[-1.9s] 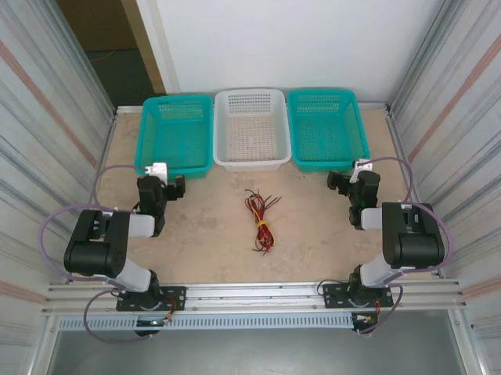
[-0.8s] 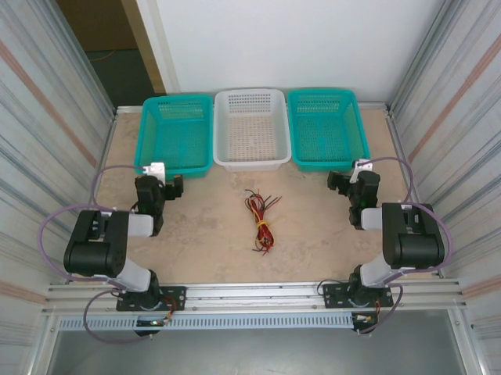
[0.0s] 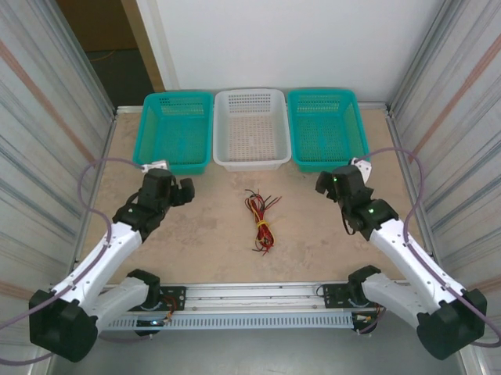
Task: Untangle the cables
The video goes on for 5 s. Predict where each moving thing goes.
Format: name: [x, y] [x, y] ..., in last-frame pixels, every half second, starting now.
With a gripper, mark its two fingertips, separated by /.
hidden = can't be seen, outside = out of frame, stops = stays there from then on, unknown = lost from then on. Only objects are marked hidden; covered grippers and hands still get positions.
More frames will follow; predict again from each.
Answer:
yellow cable: [261, 223] [261, 223] [261, 223] [260, 223] [253, 218] [247, 214] [244, 212] [243, 200] [246, 185] stops
yellow cable: [259, 219] [259, 219] [259, 219] [258, 219] [251, 215] [245, 211] [242, 209] [240, 197] [244, 183] stops
red cable: [261, 222] [261, 222] [261, 222] [259, 223] [252, 218] [246, 214] [243, 211] [243, 201] [246, 186] stops
red cable: [261, 224] [261, 224] [261, 224] [260, 224] [253, 219] [246, 214] [243, 211] [242, 200] [244, 185] stops
black cable: [261, 220] [261, 220] [261, 220] [259, 220] [252, 215] [246, 211] [242, 208] [241, 197] [243, 181] stops
robot's left gripper: [158, 189]/[186, 183] [197, 171]/[223, 166] [203, 190]/[224, 182] [208, 196]/[227, 187] [220, 205]/[239, 192] [230, 210]/[243, 199] [238, 205]/[241, 203] [235, 194]/[236, 192] [241, 175]/[242, 174] [242, 176]/[243, 176] [244, 179]/[245, 178]
robot's right gripper: [328, 178]/[356, 188] [275, 215]/[303, 218] [252, 232]/[272, 229] [261, 234]/[269, 233] [259, 227]/[262, 226] [250, 223]/[253, 222] [248, 223]/[251, 222] [251, 203]/[268, 194] [267, 168]/[282, 168] [260, 175]/[265, 175] [264, 176]/[264, 176]

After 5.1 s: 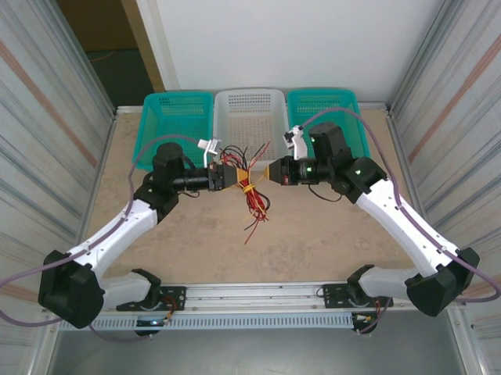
yellow cable: [250, 186] [260, 163] [260, 146] [254, 146] [258, 155] [254, 160] [246, 155] [238, 151] [263, 148] [345, 131] [362, 115]
yellow cable: [247, 184] [257, 157] [255, 133] [248, 143] [251, 161] [249, 160] [236, 159] [223, 158] [220, 163] [208, 174] [232, 201]
red cable: [248, 187] [257, 157] [255, 133] [248, 145] [252, 163] [249, 161] [235, 160] [221, 159] [218, 164] [206, 175] [231, 202]
red cable: [247, 186] [255, 158] [253, 135] [246, 145] [250, 163] [246, 161] [233, 160] [219, 159] [214, 163] [203, 175] [229, 201]
black cable: [247, 180] [252, 150] [249, 128] [244, 139] [248, 156] [245, 153] [231, 153] [216, 153] [212, 159] [201, 172] [226, 199]
robot's left gripper: [246, 177]/[247, 177] [253, 140]/[253, 140] [247, 122]/[249, 122] [243, 138]/[244, 138] [249, 158]/[250, 158] [245, 146]/[245, 146] [222, 135]/[223, 135] [207, 146]/[208, 145] [208, 158]/[210, 158] [194, 167]/[196, 166] [218, 191]/[220, 190]
robot's right gripper: [266, 172]/[267, 172] [261, 165]/[261, 165] [268, 176]/[268, 176] [277, 142]/[277, 142] [291, 124]/[291, 125] [273, 164]/[273, 164] [262, 174]/[263, 174] [267, 153]/[267, 153] [319, 126]/[319, 126] [410, 132]/[410, 132] [417, 113]/[417, 113]

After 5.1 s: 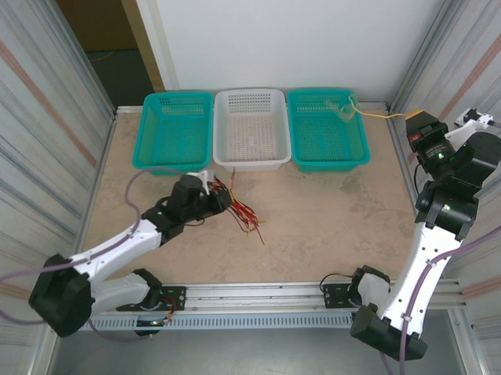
yellow cable: [362, 112] [334, 120] [329, 124] [326, 123] [325, 119] [325, 124] [325, 131] [325, 137] stops
yellow cable: [239, 207] [253, 214] [257, 213] stops
red cable: [238, 208] [253, 217] [258, 217] stops
red cable: [236, 207] [247, 218] stops
black cable: [233, 205] [241, 217] stops
robot's left gripper: [230, 197]/[232, 197] [237, 211]/[253, 207] [206, 185]/[222, 181] [214, 195]/[224, 192] [216, 196]/[226, 193] [219, 195]/[227, 193] [219, 196]/[229, 192] [219, 198]/[230, 194] [221, 201]/[230, 196] stops
robot's right gripper: [412, 113]/[412, 113] [395, 111]/[395, 112] [388, 101]/[388, 101] [380, 91]/[380, 91] [366, 97]/[366, 97] [363, 93]/[363, 93] [357, 103]/[363, 106] [351, 135]/[362, 141] [272, 187]/[282, 187] [249, 205]/[255, 204] [257, 197]/[262, 197]

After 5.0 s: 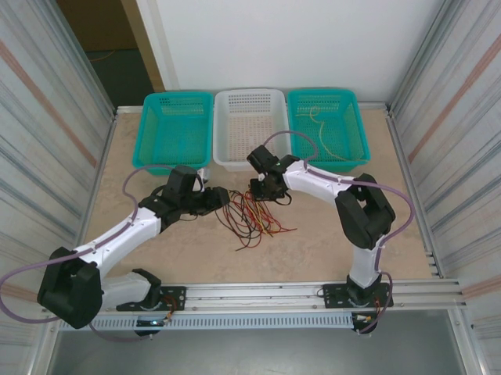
yellow cable: [258, 213] [255, 207] [253, 202] [254, 196] [265, 186] [277, 175] [270, 177] [266, 173] [268, 167] [273, 150] [288, 155]
red cable: [258, 216] [257, 213] [256, 211] [257, 209] [263, 206] [270, 204] [270, 206] [270, 207] [270, 208] [265, 208] [261, 204]
black cable: [238, 219] [238, 218] [237, 218] [238, 218] [242, 218] [247, 217] stops
robot's left gripper: [223, 202]/[231, 199] [223, 203]/[231, 199] [231, 194]/[240, 190] [245, 192]/[251, 190] [238, 201]/[241, 200] [230, 211]/[240, 208] [247, 196]/[257, 191] [269, 205]/[280, 201] [271, 211]/[281, 207] [259, 215]/[270, 210] [248, 190]/[260, 192]
robot's right gripper: [257, 197]/[262, 197] [256, 195]/[256, 195] [250, 188]/[250, 188] [253, 178]/[254, 178] [284, 158]/[285, 158] [296, 156]/[296, 156] [285, 154]/[286, 154] [281, 150]/[281, 150] [282, 141]/[282, 141] [296, 126]/[296, 126] [303, 136]/[303, 136]

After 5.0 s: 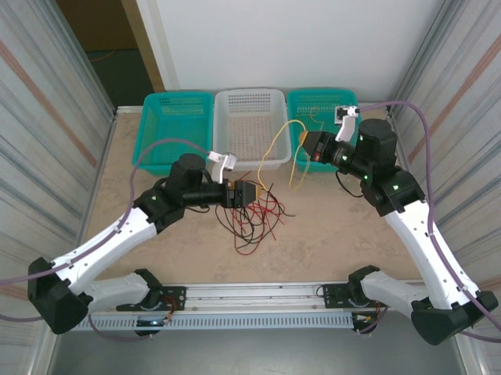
yellow cable: [289, 155] [285, 160] [285, 162] [281, 162] [282, 163] [295, 148] [308, 132] [309, 129] [308, 127] [308, 125] [308, 123]
robot's left gripper: [248, 190]/[260, 193] [255, 184]/[262, 187] [252, 183]/[252, 183] [244, 192]/[245, 193] [228, 184]/[229, 184] [223, 184]/[237, 192] [222, 193]/[237, 196] [211, 188]/[225, 188] [212, 189]/[225, 188] [211, 192]/[225, 191] [213, 195]/[226, 193]
robot's right gripper: [303, 136]/[303, 136] [296, 143]/[296, 143] [298, 141]/[298, 141] [289, 145]/[289, 145] [294, 150]/[294, 150] [321, 113]/[321, 113] [330, 91]/[338, 93] [312, 115]/[328, 118] [303, 130]/[314, 131] [303, 140]/[314, 140] [305, 140]/[310, 140]

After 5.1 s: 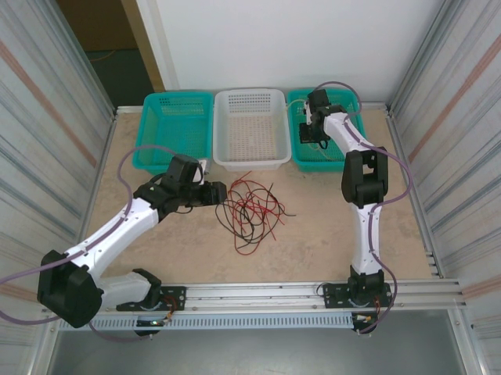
yellow cable: [308, 123] [315, 122] [319, 129] [320, 134] stops
red cable: [256, 201] [256, 201] [256, 201] [256, 201] [256, 201] [256, 201] [256, 201] [257, 200] [256, 200] [253, 195] [250, 191]
robot's left gripper: [214, 195]/[226, 193] [214, 193]/[227, 192] [215, 192]/[229, 190] [214, 197]/[227, 195] [205, 207]/[217, 202] [198, 206]/[210, 201] [196, 207]/[207, 202] [196, 212]/[207, 207] [198, 209]/[209, 204] [212, 194]/[222, 191] [217, 177]/[226, 178]
robot's right gripper: [307, 139]/[308, 139] [319, 131]/[319, 131] [325, 135]/[335, 137] [292, 170]/[308, 171] [257, 212]/[271, 210] [254, 214]/[264, 211] [257, 214]/[270, 210] [265, 215]/[277, 212] [266, 210]/[266, 210] [259, 191]/[259, 191] [249, 191]/[249, 191]

